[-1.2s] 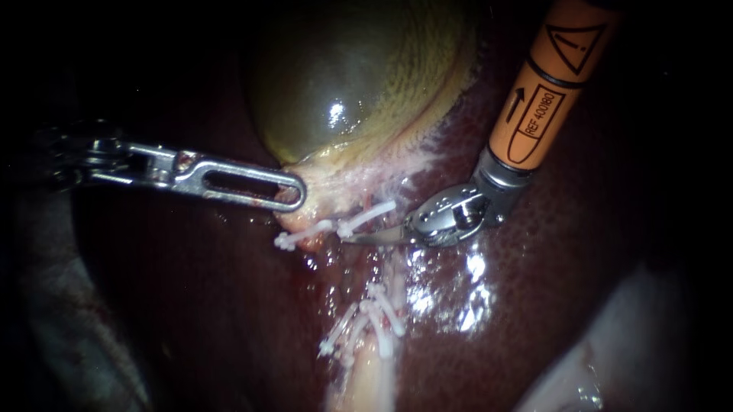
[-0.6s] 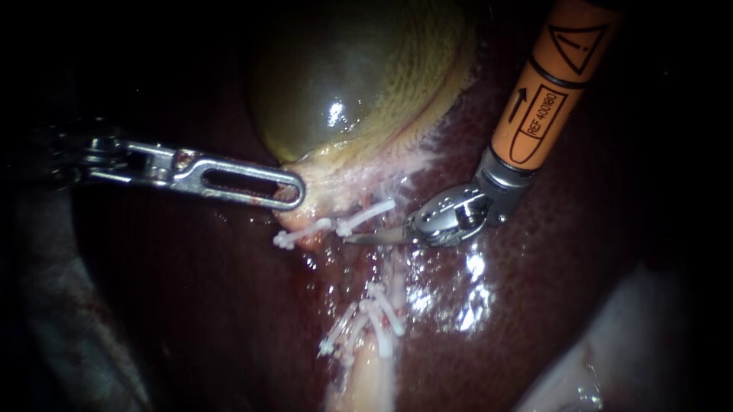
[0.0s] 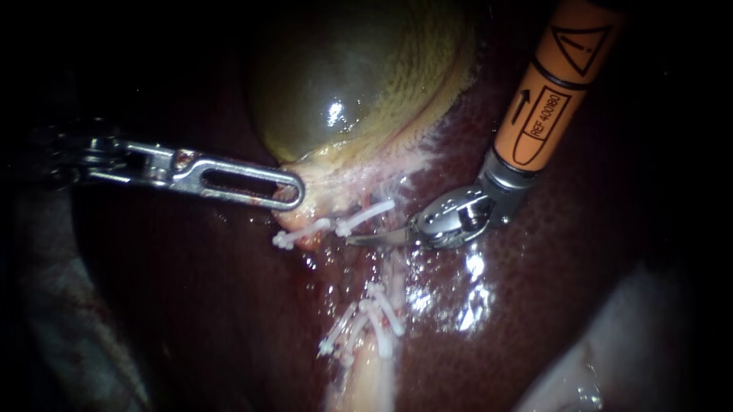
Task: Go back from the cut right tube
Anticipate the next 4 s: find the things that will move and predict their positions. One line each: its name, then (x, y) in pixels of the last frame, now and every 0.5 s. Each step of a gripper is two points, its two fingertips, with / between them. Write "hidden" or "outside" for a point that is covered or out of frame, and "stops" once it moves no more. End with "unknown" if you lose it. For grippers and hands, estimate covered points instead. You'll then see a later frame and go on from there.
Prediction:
green gallbladder with clipped tubes: (356, 89) (356, 89) (356, 89) (356, 89) (356, 89) (360, 93) (367, 98) (371, 101) (372, 103)
left forceps gripper: (304, 191)/(299, 196) (304, 191)/(299, 196) (304, 191)/(299, 196) (304, 191)/(299, 196) (304, 191)/(300, 196) (320, 198)/(316, 203) (347, 210)/(342, 215) (360, 217)/(356, 222) (363, 221)/(358, 225)
right scissors gripper: (346, 239)/(346, 243) (353, 238)/(354, 257) (359, 237)/(363, 272) (387, 233)/(393, 272) (429, 227)/(436, 263) (445, 224)/(453, 259) stops

